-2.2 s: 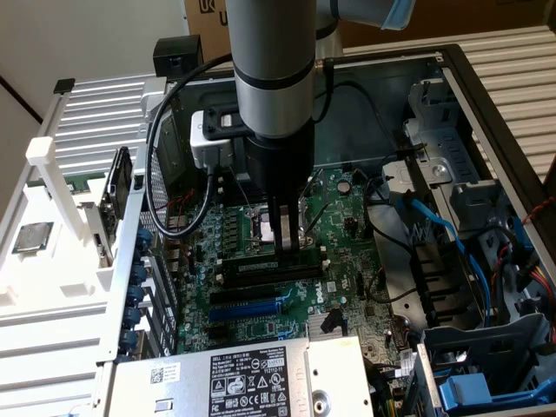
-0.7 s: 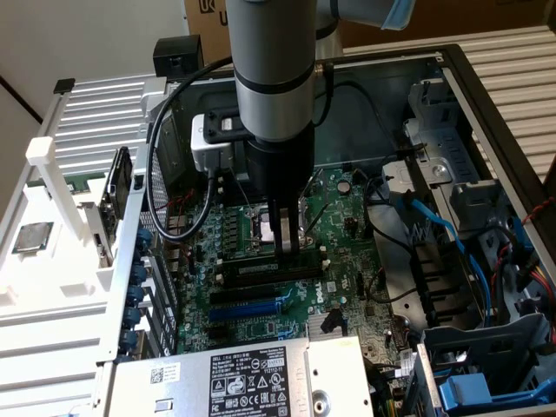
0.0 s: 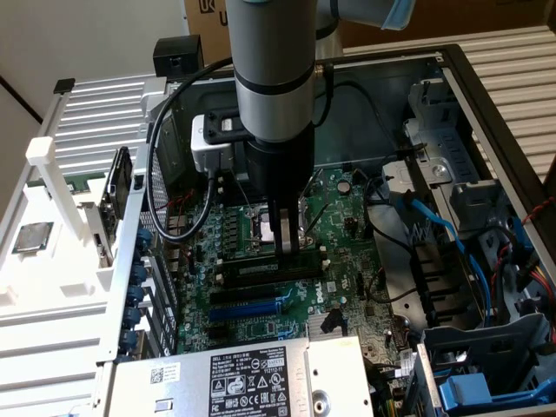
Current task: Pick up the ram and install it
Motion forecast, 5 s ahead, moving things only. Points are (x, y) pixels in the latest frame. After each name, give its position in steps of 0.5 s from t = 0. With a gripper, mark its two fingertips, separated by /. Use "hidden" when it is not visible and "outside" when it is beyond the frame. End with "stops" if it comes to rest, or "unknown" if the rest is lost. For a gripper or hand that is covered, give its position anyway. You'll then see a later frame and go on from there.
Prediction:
black robot gripper: (288, 262)/(287, 258) (288, 263)/(287, 259) (288, 263)/(288, 259) (288, 263)/(288, 259) (288, 265)/(287, 256) (288, 265)/(286, 254) (286, 264)/(285, 251) (285, 263)/(283, 249) (283, 260)/(281, 246) stops

